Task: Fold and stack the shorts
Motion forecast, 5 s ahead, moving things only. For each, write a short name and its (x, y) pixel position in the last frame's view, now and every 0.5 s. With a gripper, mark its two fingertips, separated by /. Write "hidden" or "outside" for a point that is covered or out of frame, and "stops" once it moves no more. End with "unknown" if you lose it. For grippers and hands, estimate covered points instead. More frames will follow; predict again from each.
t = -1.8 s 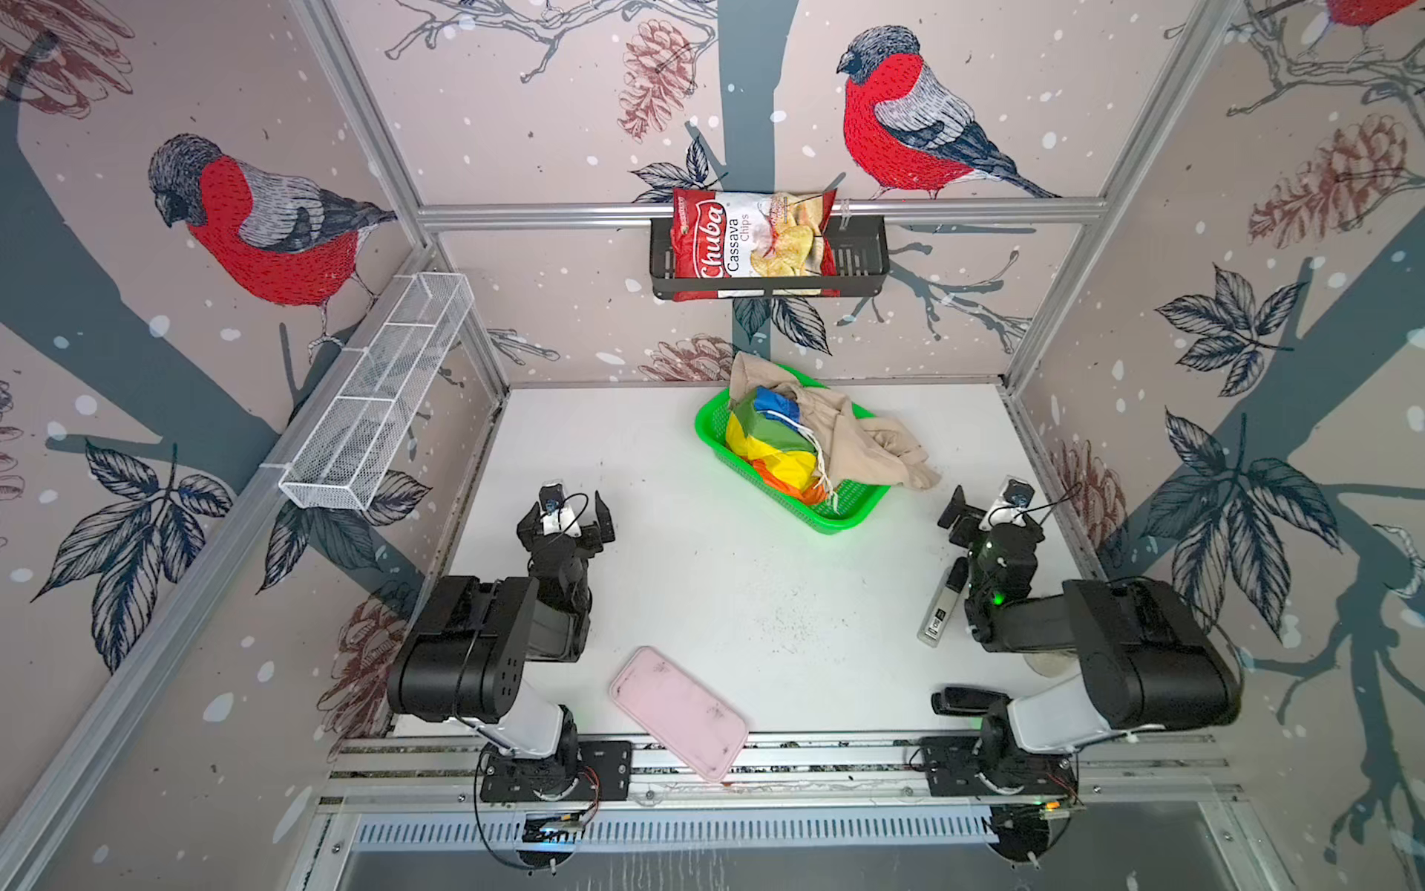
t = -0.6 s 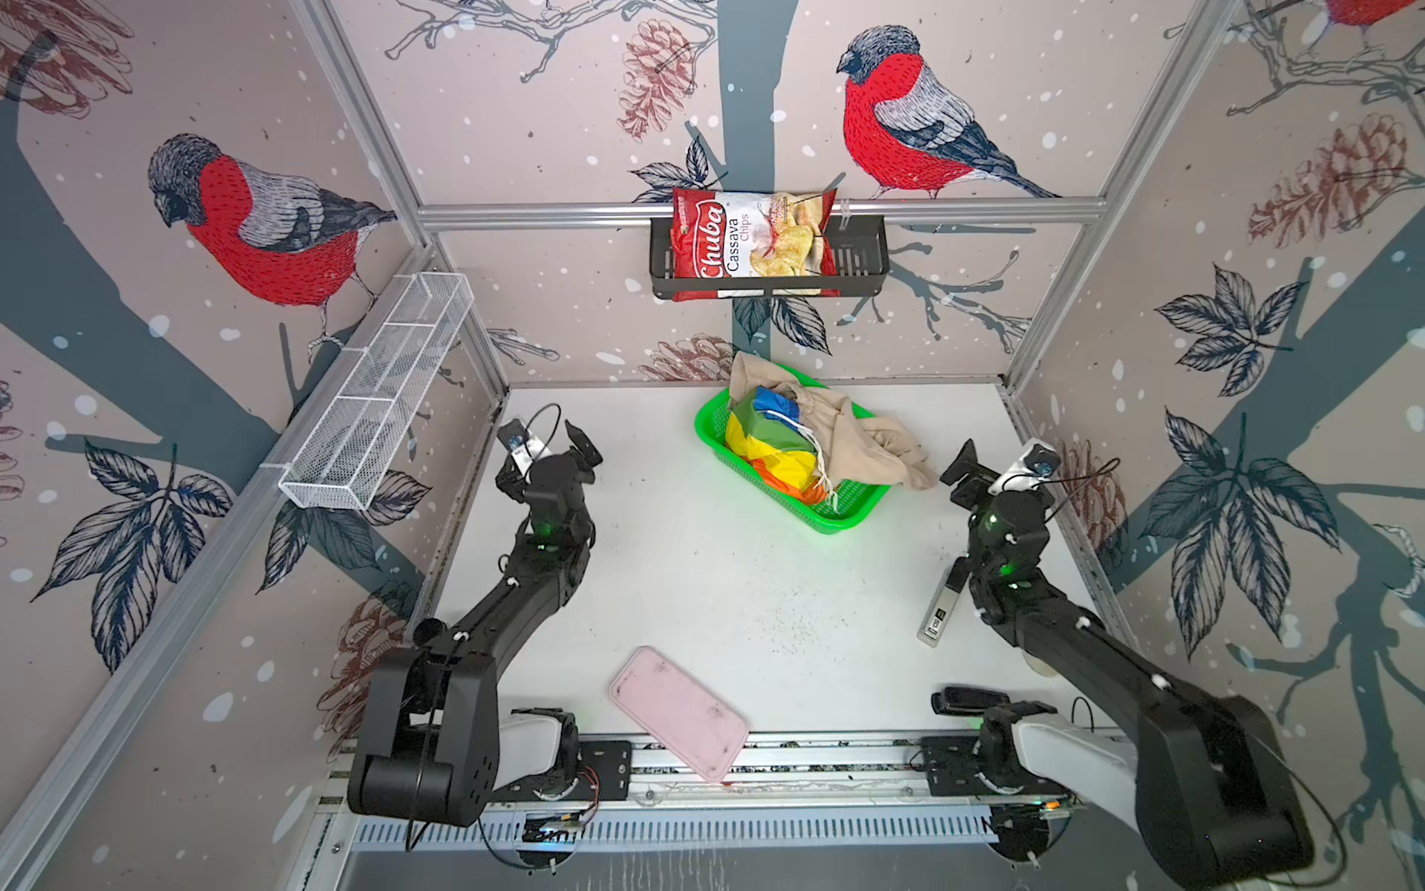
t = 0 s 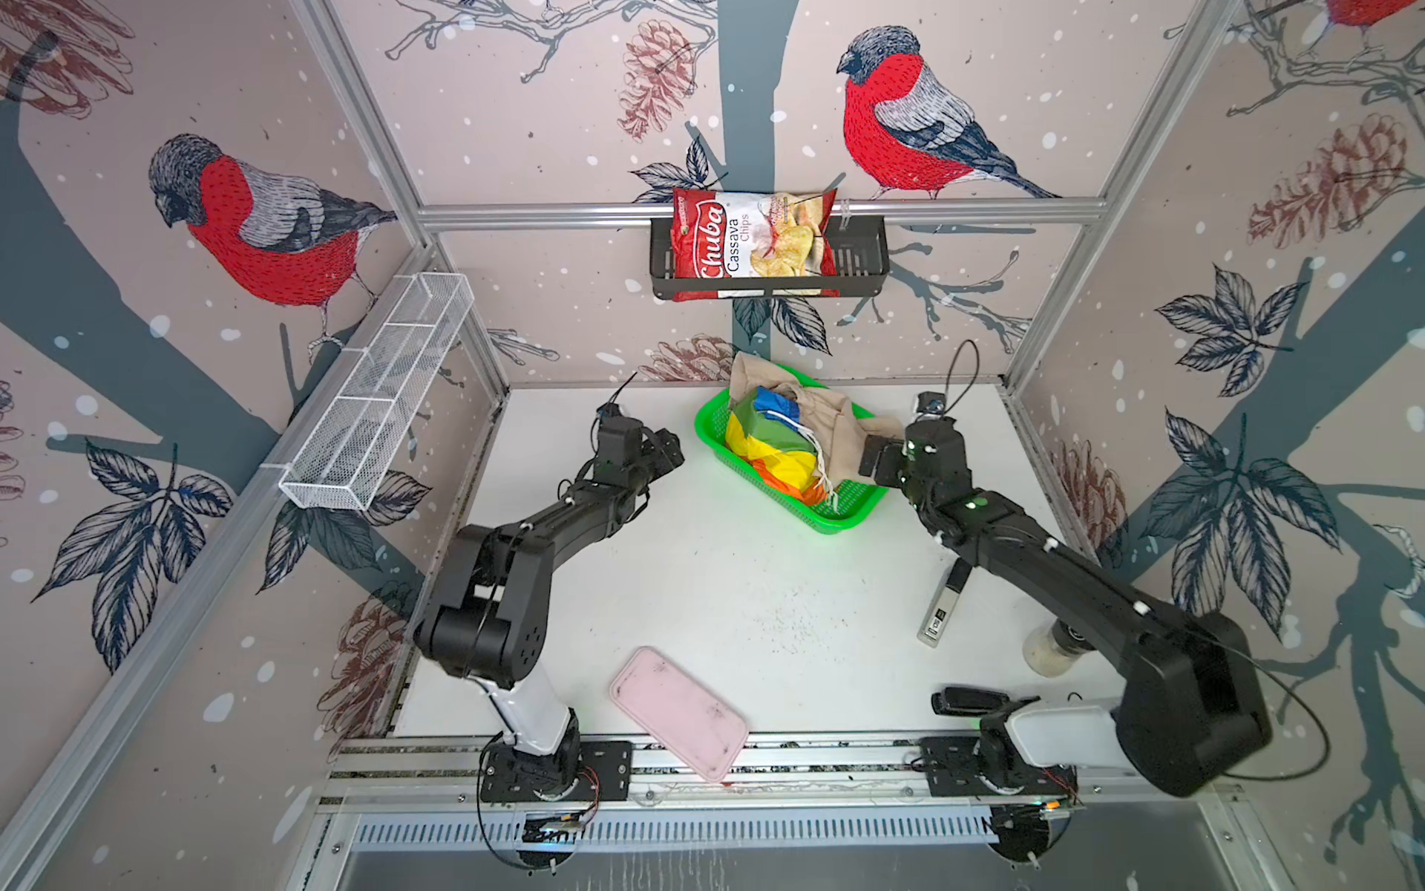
beige shorts: (848, 434) (842, 423) (871, 405) (954, 382) (1004, 372) (1017, 373) (1004, 376) (929, 381) (793, 430) (808, 459) (775, 490)
green plastic basket: (797, 450) (808, 441) (836, 435) (871, 431) (894, 429) (910, 428) (942, 430) (953, 437) stops
rainbow-coloured shorts: (781, 446) (795, 437) (815, 427) (862, 425) (896, 425) (920, 427) (955, 434) (969, 441) stops
robot's left gripper: (644, 456)/(677, 438) (713, 459)/(743, 446) (765, 468)/(795, 459) (796, 466)/(826, 458) (797, 439)/(830, 432) (832, 433)/(857, 429) (877, 445)/(900, 439) (772, 418)/(796, 402) (690, 406)/(720, 393) (648, 431)/(665, 417) (603, 499)/(625, 476)
robot's right gripper: (868, 439)/(924, 447) (820, 418)/(866, 420) (871, 375)/(873, 375) (992, 266)/(994, 267) (1107, 142)/(1109, 143) (1145, 139)/(1146, 139) (1105, 169)/(1106, 170) (953, 180)/(953, 180) (806, 270)/(807, 270) (753, 262)/(755, 262) (702, 374)/(746, 363)

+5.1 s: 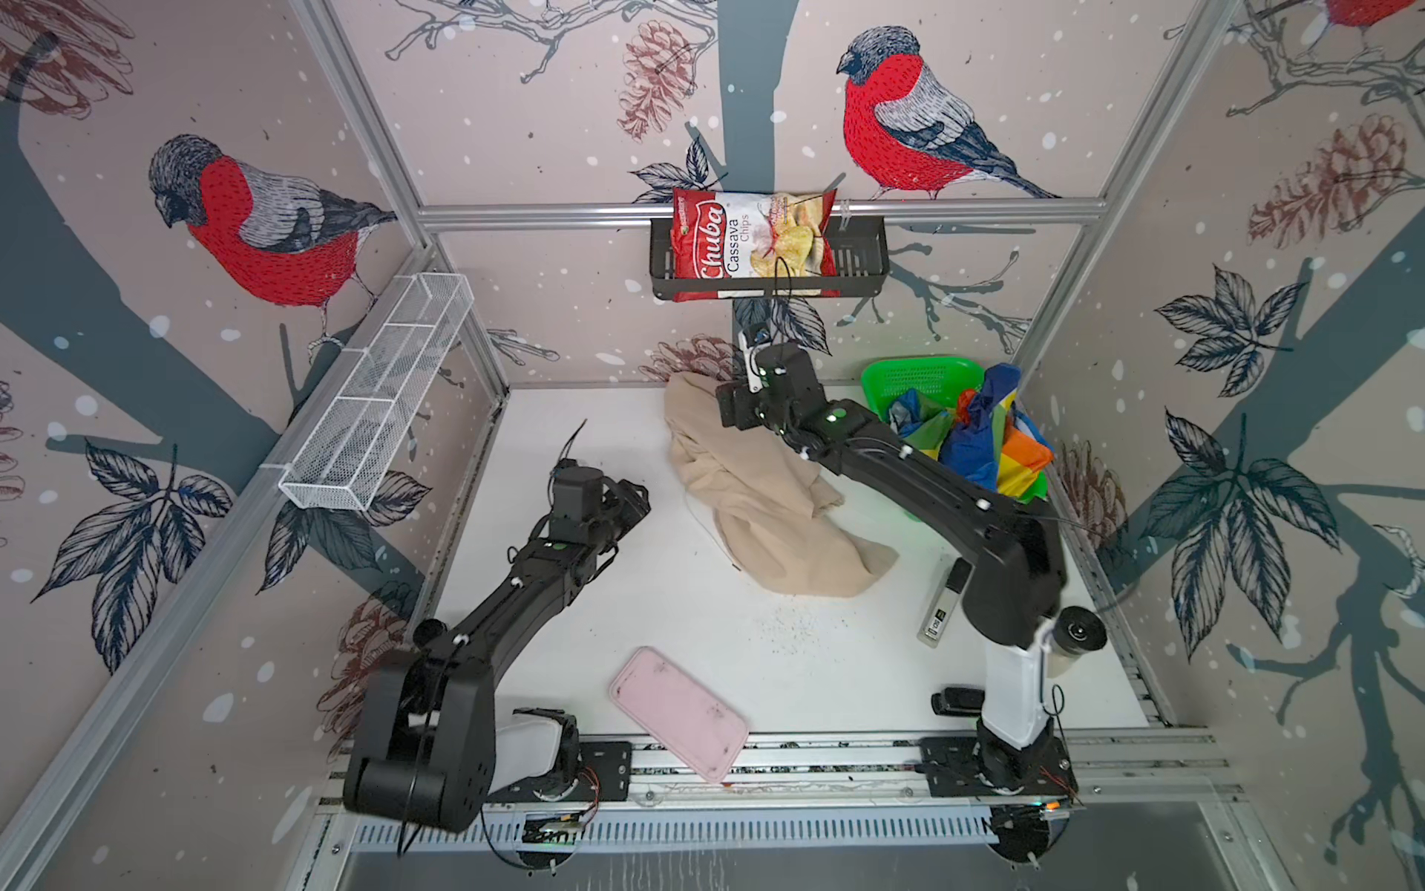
beige shorts: (768, 497) (768, 497) (768, 497) (787, 491) (799, 487) (805, 486) (797, 487) (773, 491) (751, 484) (734, 431) (716, 378)
robot's left gripper: (623, 510)/(645, 489) (666, 513)/(688, 496) (638, 530)/(664, 509) (675, 513)/(697, 498) (725, 483)/(746, 472) (738, 475)/(756, 468) (742, 460)/(745, 459) (659, 450)/(662, 449) (630, 474)/(633, 473) (633, 475)/(635, 474) (614, 343)/(616, 341)
robot's right gripper: (717, 390)/(763, 378) (719, 497)/(764, 477) (704, 488)/(720, 480) (753, 455)/(754, 455) (765, 468)/(766, 468) (766, 467)/(767, 468) (775, 468)/(776, 468) (787, 459)/(805, 463) (833, 544)/(872, 549) (847, 558)/(868, 567) (894, 368)/(896, 369)

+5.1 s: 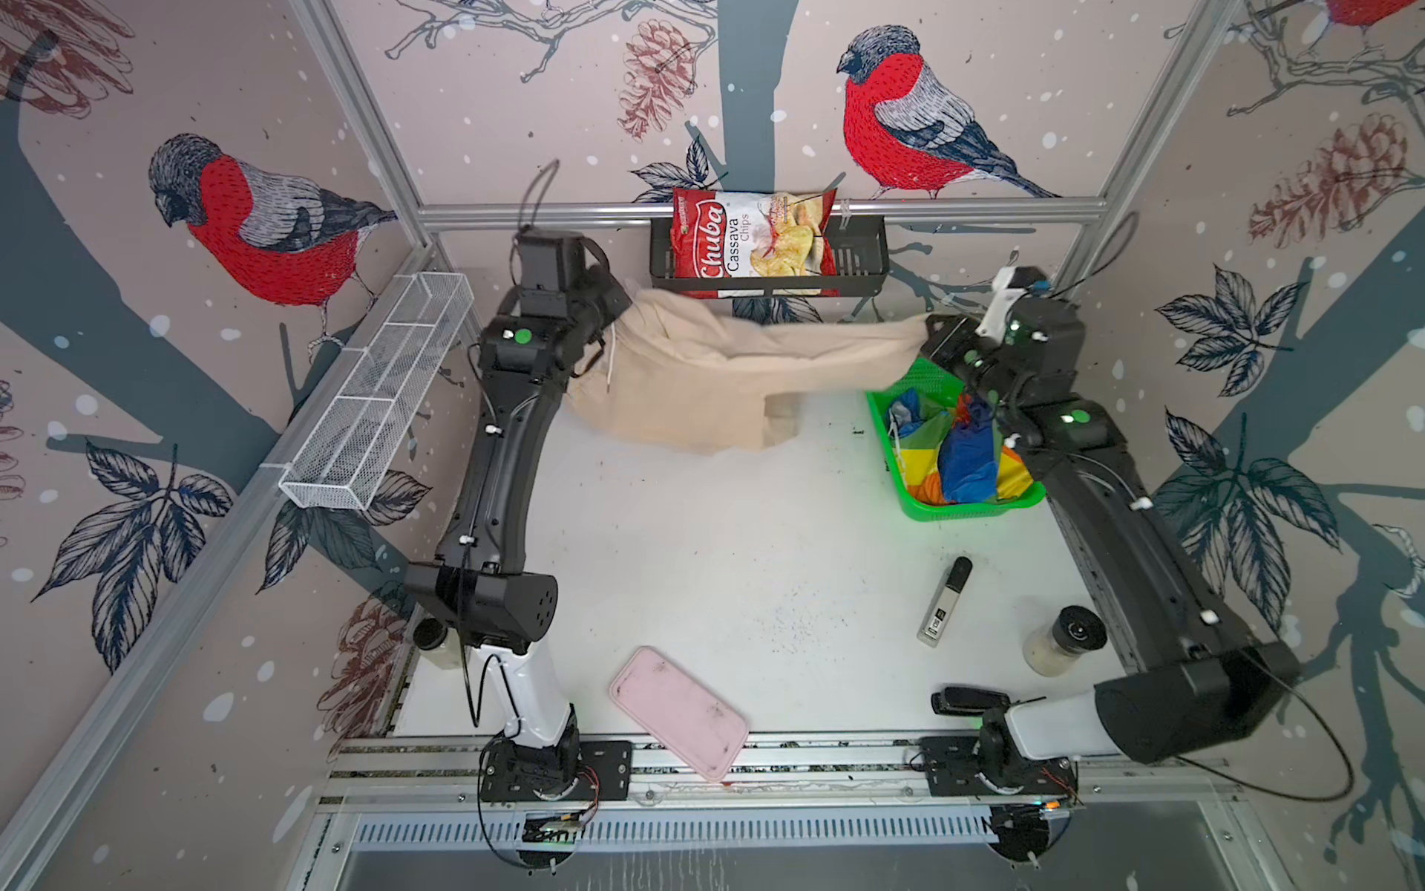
beige shorts: (712, 368) (726, 391) (748, 444) (771, 412) (730, 521) (737, 530) (730, 530) (730, 527) (728, 522) (728, 510) (740, 504)
robot's left gripper: (603, 293)/(606, 291) (598, 342)/(600, 340) (631, 343)/(633, 341) (613, 399)/(615, 397) (622, 608)/(626, 604) (594, 592)/(621, 569) (612, 640)/(641, 619) (628, 621)/(631, 620) (601, 602)/(602, 601) (603, 576)/(604, 574) (604, 543)/(605, 541)
robot's right gripper: (927, 319)/(929, 320) (952, 347)/(953, 348) (902, 350)/(903, 351) (957, 409)/(958, 410) (923, 574)/(925, 576) (914, 550)/(941, 570) (873, 612)/(912, 625) (871, 631)/(911, 647) (852, 603)/(889, 623) (882, 584)/(883, 585) (922, 571)/(923, 572)

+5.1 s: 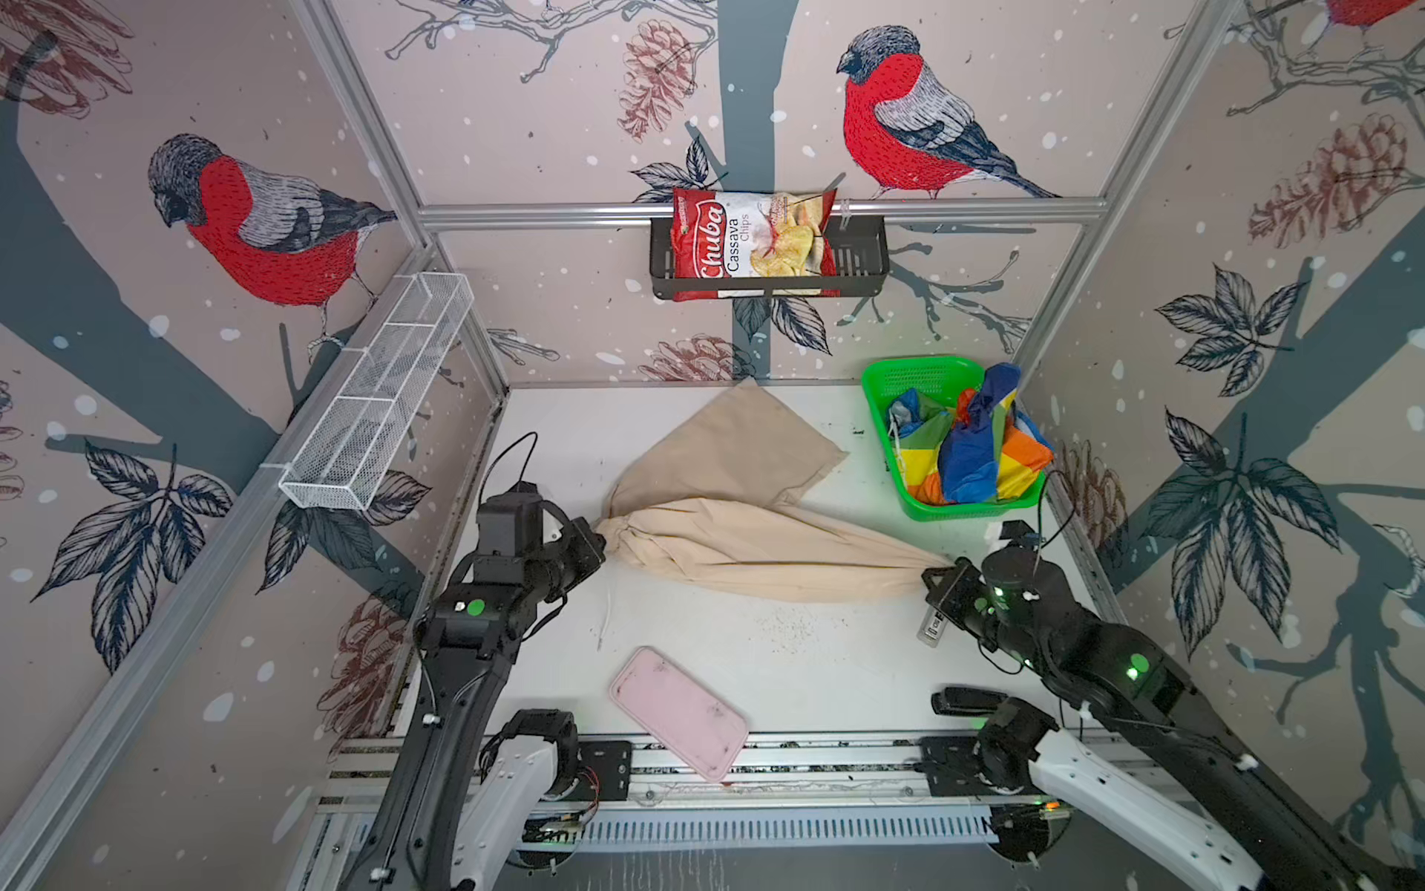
beige shorts: (741, 503) (764, 499) (739, 491) (729, 490) (721, 494) (714, 497) (712, 500) (714, 522) stops
robot's left gripper: (600, 540)/(602, 539) (587, 531)/(589, 530) (582, 533)/(584, 532) (591, 551)/(592, 549) (572, 581)/(589, 555) (570, 594)/(595, 562) (592, 584)/(598, 575) (587, 518)/(594, 509) (582, 488)/(605, 469) (597, 501)/(618, 487) (591, 499)/(607, 489)
robot's right gripper: (924, 573)/(926, 574) (917, 451)/(918, 452) (848, 382)/(850, 383) (796, 383)/(797, 383) (788, 385)/(811, 392) (806, 457)/(836, 462) (820, 490)/(822, 490) (817, 574)/(831, 577) (840, 497)/(868, 507) (838, 505)/(840, 506) (836, 447)/(843, 452)

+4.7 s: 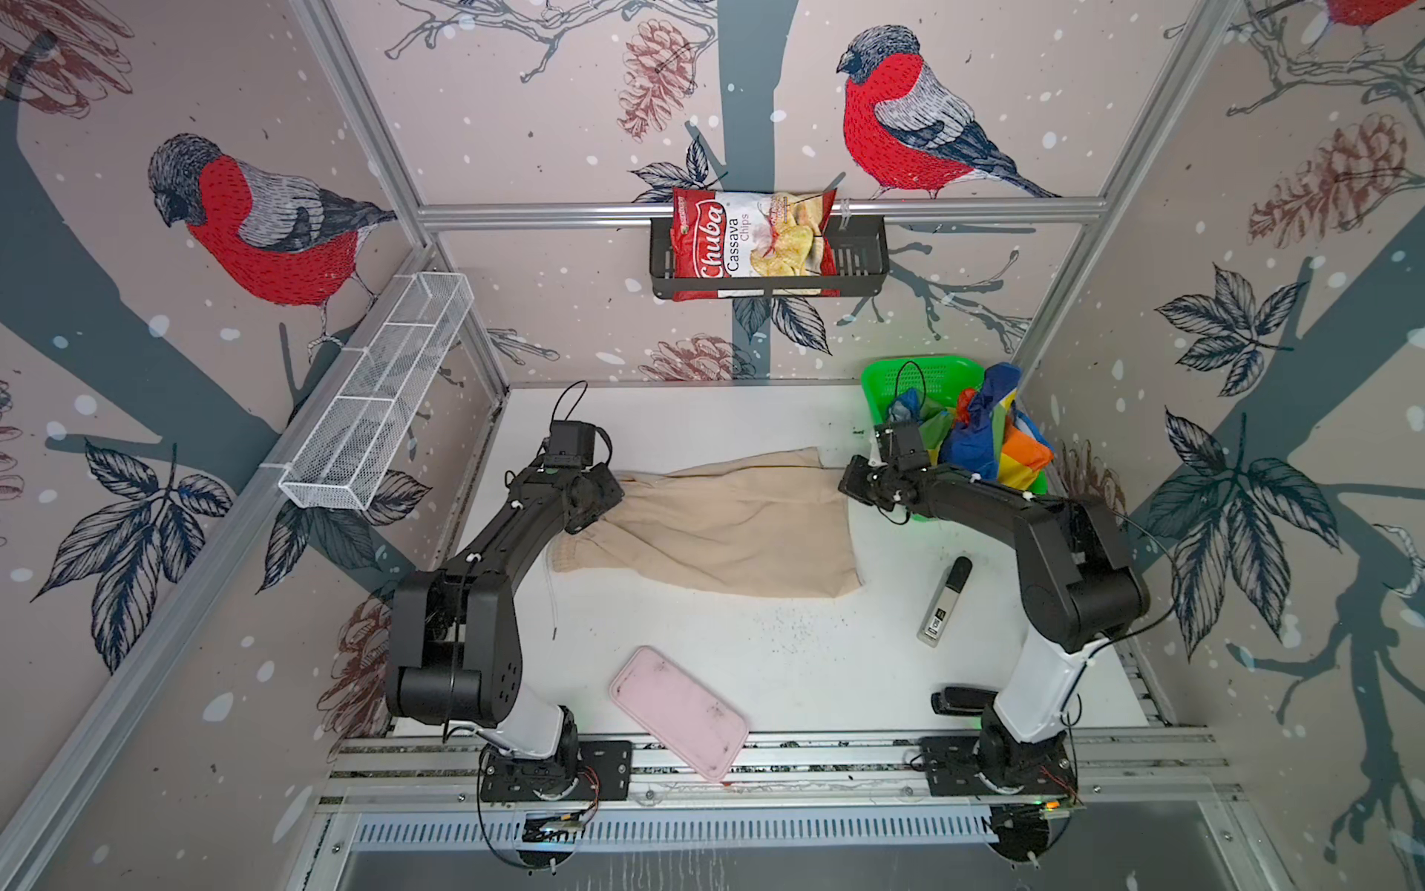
robot's left gripper: (594, 504)/(611, 493) (583, 489)/(605, 473) (549, 524)/(574, 502) (559, 572)/(589, 543) (570, 585)/(593, 562) (575, 583)/(576, 582) (565, 585)/(567, 582) (566, 580)/(589, 554) (581, 570)/(583, 568) (575, 570)/(577, 569) (544, 569)/(567, 541)
robot's right gripper: (842, 482)/(843, 483) (829, 433)/(841, 440) (811, 412)/(834, 421) (792, 513)/(833, 514) (815, 554)/(857, 562) (843, 548)/(845, 549) (863, 542)/(864, 542) (856, 535)/(857, 536) (867, 529)/(868, 529) (864, 521)/(865, 522) (854, 491)/(888, 500)

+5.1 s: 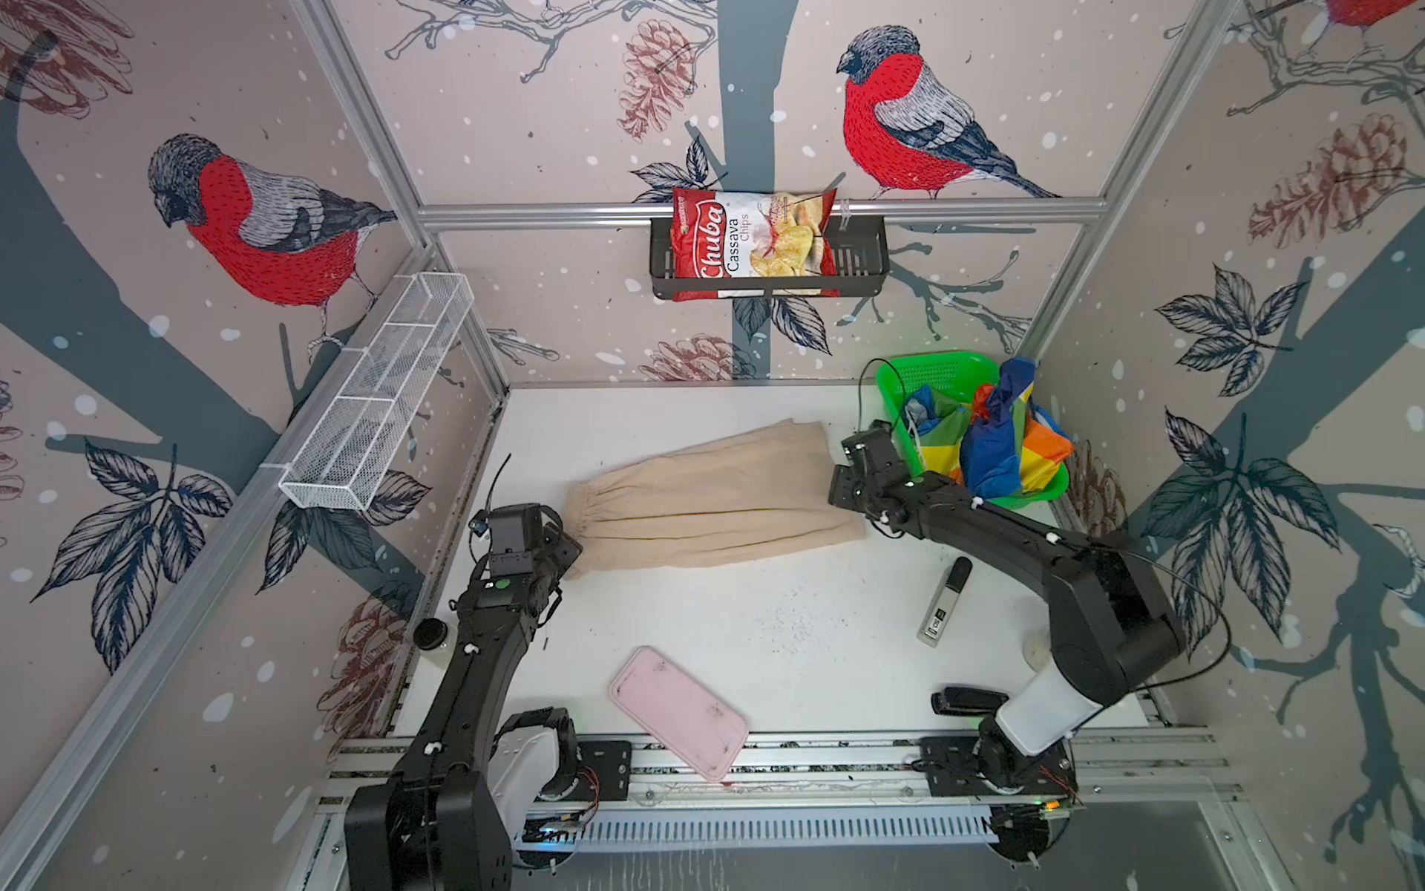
beige shorts: (721, 499) (721, 499) (741, 500) (761, 501) (781, 504) (795, 516) (796, 522) stops
robot's left gripper: (541, 566)/(564, 537) (552, 578)/(577, 548) (555, 565)/(579, 534) (580, 564)/(599, 537) (573, 569)/(589, 544) (595, 563)/(604, 547) (628, 561)/(641, 543) (644, 558)/(655, 541) (644, 560)/(658, 542) (658, 559)/(674, 547) (657, 561)/(679, 548)
robot's right gripper: (836, 483)/(872, 491) (753, 526)/(788, 523) (796, 528)/(833, 522) (664, 507)/(711, 477) (658, 557)/(683, 542) (677, 577)/(705, 561) (650, 505)/(695, 493) (662, 527)/(689, 520) (688, 523)/(691, 523) (691, 527)/(694, 526) (701, 518)/(704, 517)

